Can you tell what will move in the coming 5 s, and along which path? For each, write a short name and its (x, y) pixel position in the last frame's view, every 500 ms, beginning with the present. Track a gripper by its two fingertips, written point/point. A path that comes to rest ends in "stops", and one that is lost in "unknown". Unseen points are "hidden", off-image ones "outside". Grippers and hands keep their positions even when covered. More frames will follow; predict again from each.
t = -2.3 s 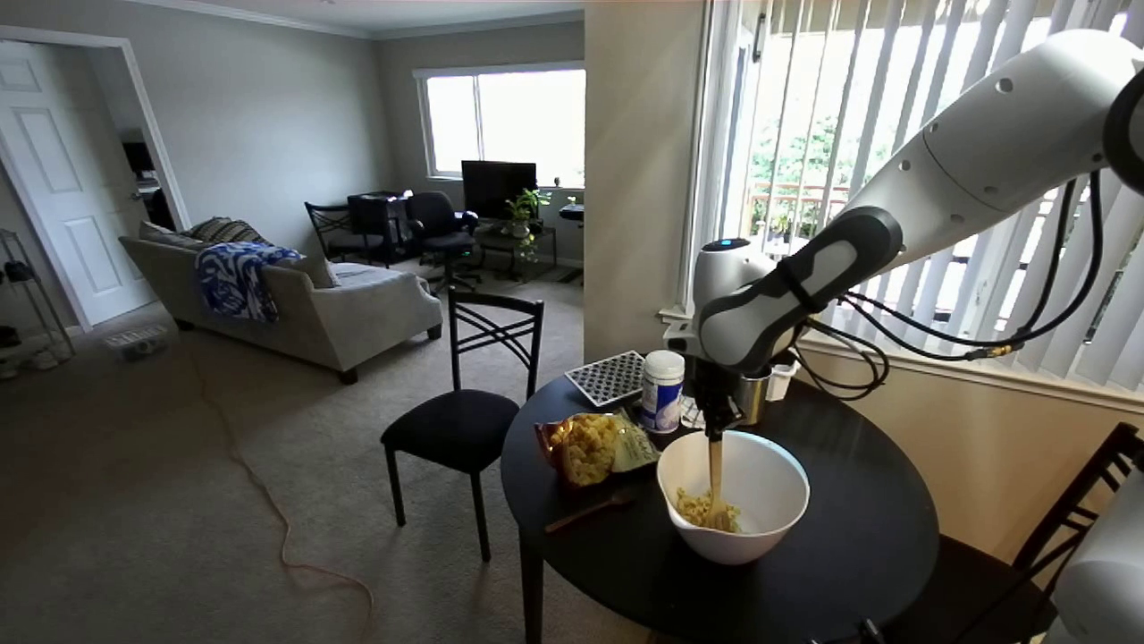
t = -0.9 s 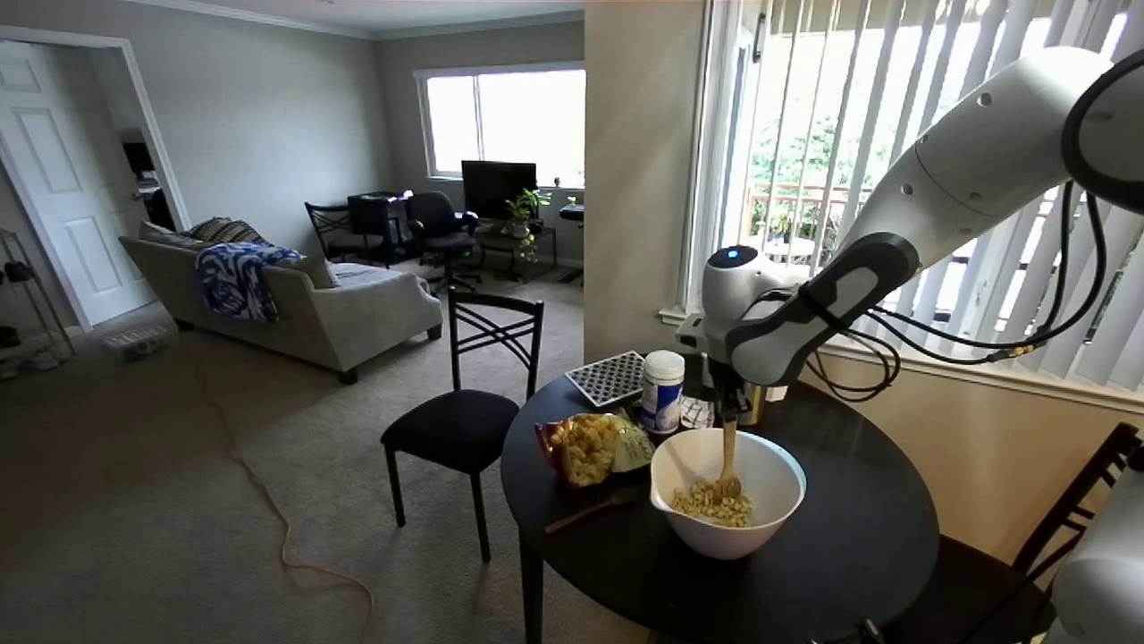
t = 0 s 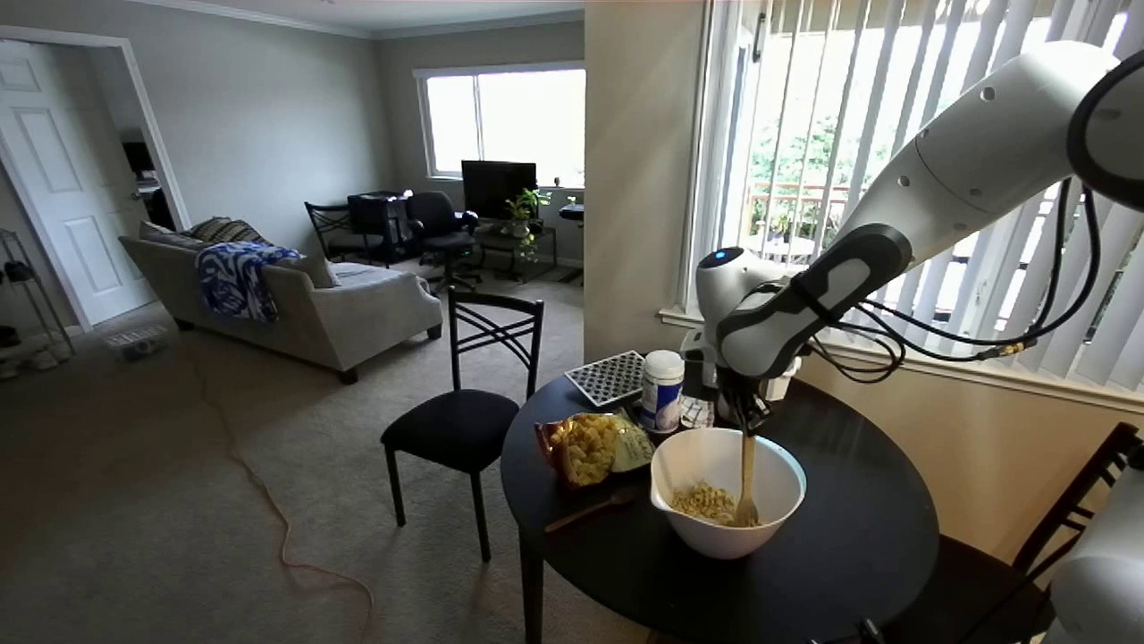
wooden spoon: (747, 478) (730, 481) (717, 470) (703, 458) (695, 445) (717, 447) (730, 461) (729, 468) (723, 473) (717, 477) (704, 474)
gripper: (748, 430)/(751, 433) (729, 437)/(733, 440) (705, 436)/(709, 439) (688, 413)/(691, 417) (695, 401)/(697, 405) (715, 405)/(717, 409) (727, 425)/(730, 429) (732, 432)/(736, 436) (721, 440)/(725, 443) (709, 441)/(712, 444) (697, 436)/(699, 440)

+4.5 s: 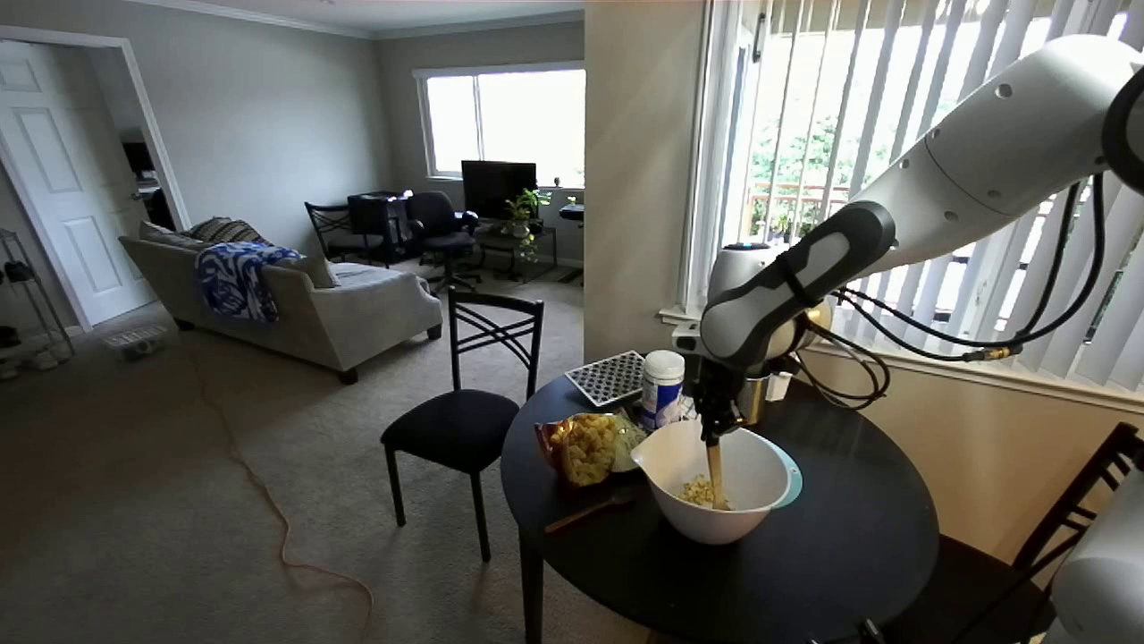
wooden spoon: (717, 478) (704, 474) (702, 468) (698, 465) (693, 463) (695, 458) (704, 454) (714, 451) (715, 455) stops
gripper: (708, 440)/(711, 444) (696, 436)/(699, 440) (693, 431)/(694, 435) (687, 428)/(688, 432) (679, 423)/(679, 427) (682, 410)/(682, 414) (691, 406)/(690, 409) (707, 403)/(707, 407) (700, 412)/(699, 415) (696, 426)/(696, 429) (694, 422)/(695, 426)

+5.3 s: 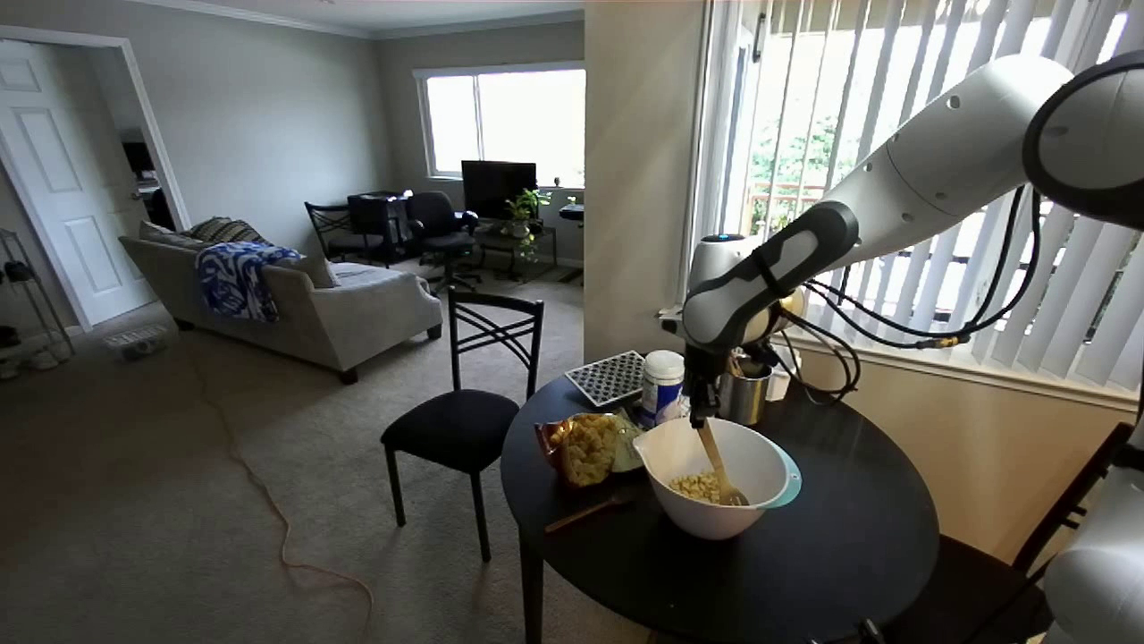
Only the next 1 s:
wooden spoon: (717, 465) (692, 487) (687, 487)

